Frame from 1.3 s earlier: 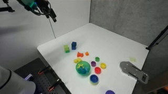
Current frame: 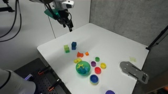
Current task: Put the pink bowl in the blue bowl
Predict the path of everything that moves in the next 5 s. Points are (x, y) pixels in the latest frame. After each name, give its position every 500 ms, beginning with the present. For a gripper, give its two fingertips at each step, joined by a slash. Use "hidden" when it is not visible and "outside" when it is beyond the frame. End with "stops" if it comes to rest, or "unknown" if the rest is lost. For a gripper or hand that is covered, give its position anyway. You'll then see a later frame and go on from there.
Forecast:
gripper: (70, 31)/(65, 27) (81, 39)/(76, 35) (88, 49)/(83, 44) (95, 58)/(89, 52) (96, 61)/(91, 55) (98, 63)/(92, 57) (99, 71)/(94, 64) (101, 74)/(97, 67) (102, 76)/(97, 69) (100, 75)/(98, 72) (100, 73)/(100, 72)

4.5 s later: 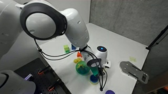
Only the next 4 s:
pink bowl: (98, 70) (98, 70) (97, 71) (94, 73) (94, 77) stops
gripper: (100, 75)/(98, 72) (100, 73)/(100, 72) (100, 73)/(100, 72) (97, 75)/(97, 74) (97, 80)/(97, 79) (96, 80)/(95, 79) (95, 81)/(94, 76) (95, 72)/(92, 63) (89, 56)/(84, 49)

